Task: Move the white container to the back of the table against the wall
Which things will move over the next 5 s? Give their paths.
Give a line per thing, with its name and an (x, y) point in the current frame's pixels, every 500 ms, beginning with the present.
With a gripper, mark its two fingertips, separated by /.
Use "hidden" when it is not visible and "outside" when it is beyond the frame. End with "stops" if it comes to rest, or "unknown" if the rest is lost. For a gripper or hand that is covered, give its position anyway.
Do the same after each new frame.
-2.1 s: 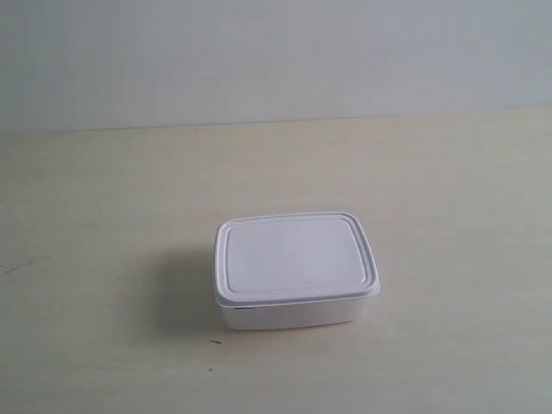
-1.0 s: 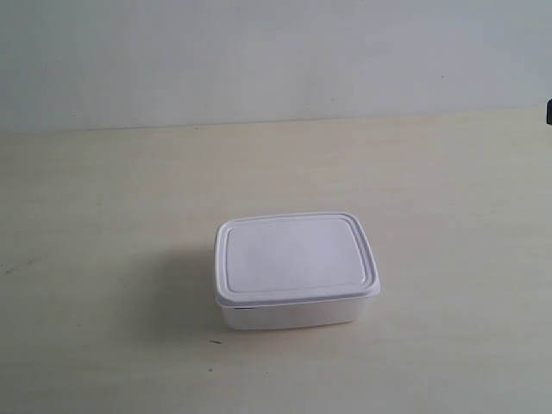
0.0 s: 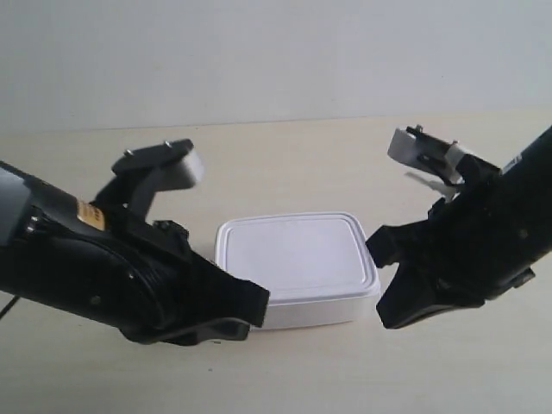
white lidded container: (296, 271) (296, 271) (295, 269) (290, 254) (283, 234) (274, 210) (268, 186) (264, 166) (262, 150) (262, 141) (270, 134)
robot's left gripper: (248, 325)/(249, 325) (259, 364)/(261, 364) (266, 346)/(268, 346) (283, 323)/(284, 324) (262, 272)/(264, 272) (258, 249)/(260, 249) (256, 227)/(257, 228) (241, 201)/(242, 201) (240, 184)/(241, 185) (235, 175)/(236, 175) (233, 171)/(234, 171)
robot's right gripper: (381, 317)/(382, 317) (369, 335)/(369, 335) (349, 329)/(349, 329) (333, 300)/(334, 300) (325, 287)/(326, 287) (308, 254)/(309, 254) (294, 224)/(294, 224) (288, 200)/(289, 200) (287, 181)/(288, 181) (286, 174)/(286, 174) (298, 160)/(298, 160)

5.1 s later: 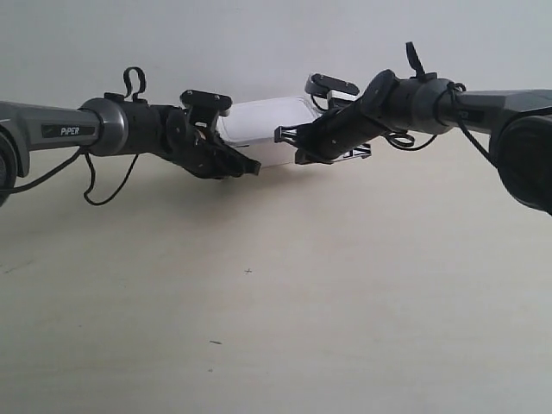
robot's left gripper: (234, 169)/(235, 169) (237, 147)/(238, 147) (236, 144)/(237, 144) (220, 159)/(221, 160) (196, 116)/(196, 117) (75, 116)/(77, 117) outside outside outside outside outside
robot's right gripper: (298, 161)/(298, 161) (301, 149)/(302, 149) (295, 150)/(296, 150) (297, 163)/(297, 163) (312, 162)/(313, 162) (417, 179)/(417, 180) outside outside outside outside outside

